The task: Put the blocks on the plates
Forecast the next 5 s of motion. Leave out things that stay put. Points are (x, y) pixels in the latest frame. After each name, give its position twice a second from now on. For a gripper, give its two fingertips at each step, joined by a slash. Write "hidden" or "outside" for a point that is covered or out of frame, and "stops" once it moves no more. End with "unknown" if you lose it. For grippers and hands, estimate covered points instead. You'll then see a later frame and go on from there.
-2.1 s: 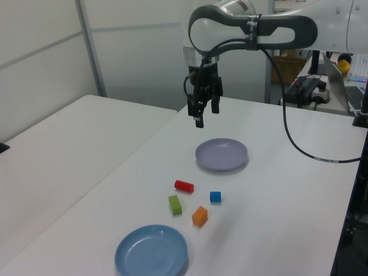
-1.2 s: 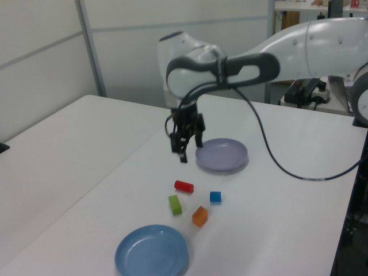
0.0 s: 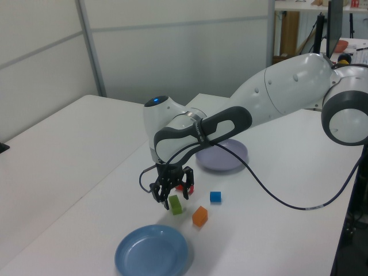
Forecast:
green rectangular block: (175, 205) (175, 204) (173, 204) (162, 216) (160, 243) (165, 247) stops
gripper: (186, 199)/(168, 208) (181, 204)/(170, 209) (178, 201)/(170, 206) (164, 216)/(157, 223) (161, 239)/(155, 248) (168, 225)/(153, 249) (192, 194)/(183, 215) (208, 200)/(198, 221) (210, 204)/(203, 219) (210, 205)/(204, 219) (208, 202)/(203, 214)

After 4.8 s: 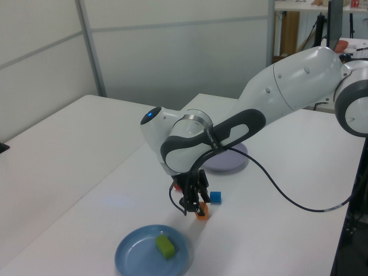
orange block: (202, 210) (202, 209) (182, 212) (154, 243) (147, 247) stops
red cylinder block: (184, 186) (184, 186) (184, 186) hidden hidden (184, 186) (184, 186) (185, 186) (188, 183) (207, 155) (214, 145)
gripper: (208, 203)/(203, 215) (208, 201)/(203, 213) (189, 204)/(183, 217) (155, 236)/(150, 252) (149, 229)/(139, 252) (170, 183)/(155, 202) (192, 178)/(176, 195) (192, 184)/(183, 193) (191, 184)/(185, 189) (215, 145)/(210, 150) (218, 143)/(212, 148)

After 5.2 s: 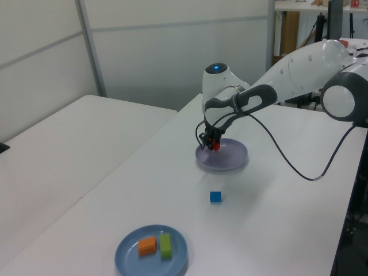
gripper: (217, 143)/(211, 148) (224, 143)/(210, 155) (223, 149)/(210, 161) (225, 179)/(219, 196) (221, 181)/(217, 199) (221, 189)/(218, 200) (220, 190)/(218, 199) (226, 149)/(222, 157) (217, 167)/(212, 184) (220, 183)/(217, 196) (221, 191)/(219, 200)

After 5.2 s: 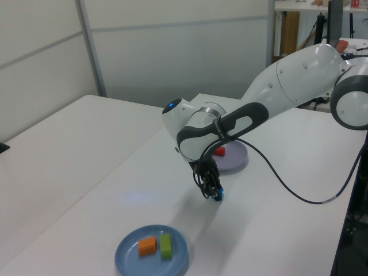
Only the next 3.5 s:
small blue block: (217, 194) (221, 159) (223, 157) (220, 164) stops
gripper: (221, 192)/(219, 199) (225, 158)/(223, 165) (225, 160)/(222, 166) (224, 153)/(217, 167) (217, 143)/(205, 157) (208, 132)/(194, 148) (211, 115)/(196, 130) (218, 111)/(203, 126)

